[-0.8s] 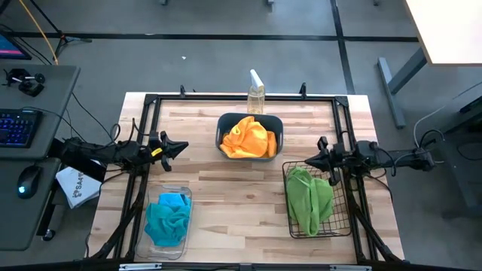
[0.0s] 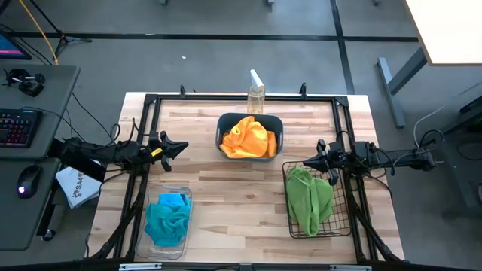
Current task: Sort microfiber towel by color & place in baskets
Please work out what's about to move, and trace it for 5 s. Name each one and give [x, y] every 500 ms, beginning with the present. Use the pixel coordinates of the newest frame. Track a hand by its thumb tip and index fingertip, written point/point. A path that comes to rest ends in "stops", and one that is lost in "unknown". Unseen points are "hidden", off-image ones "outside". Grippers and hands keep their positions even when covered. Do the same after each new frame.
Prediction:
human hand: outside outside outside outside outside [1, 195]/[14, 178] [2, 199]/[16, 176] [3, 199]/[17, 176] [7, 190]/[22, 169] stops

